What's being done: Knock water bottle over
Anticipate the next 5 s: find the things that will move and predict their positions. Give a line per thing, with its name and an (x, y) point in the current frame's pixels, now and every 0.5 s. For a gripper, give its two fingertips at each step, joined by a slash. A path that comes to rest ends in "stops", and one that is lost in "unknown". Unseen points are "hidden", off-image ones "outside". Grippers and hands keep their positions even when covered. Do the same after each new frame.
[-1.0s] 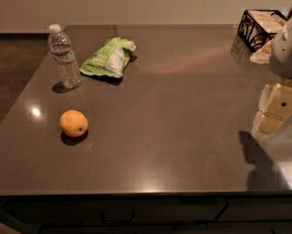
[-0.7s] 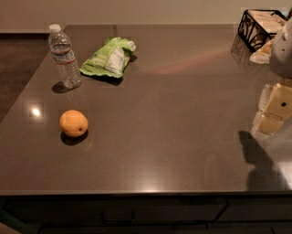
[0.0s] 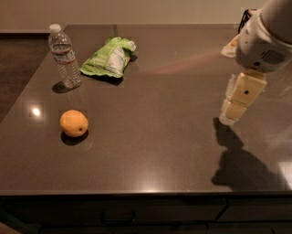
robot gripper: (225, 122)/(229, 96) (189, 114)/(192, 90) (157, 110)/(163, 88) (132, 105)/(139, 84) (117, 98)/(125, 78) (101, 91)/(110, 72) (90, 84)/(99, 66) (81, 79)/(90, 61) (72, 75)/(82, 58) (63, 71)/(74, 55) (56, 70)/(67, 54)

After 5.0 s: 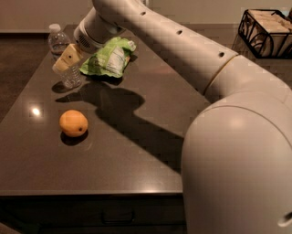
clear plastic water bottle: (64, 58) (64, 57) (64, 56) (66, 49) (75, 42) (98, 47) (116, 57) (127, 67) (132, 75) (133, 82) (134, 86)
robot gripper: (56, 70)/(67, 54) (53, 70)/(64, 54) (54, 65)/(61, 55) (57, 57)/(63, 48) (67, 50)/(72, 41) (89, 56)/(94, 46) (106, 67)/(112, 57) (118, 77)/(124, 66) (124, 84)/(130, 72) (125, 89)/(132, 77) (125, 94)/(133, 82)

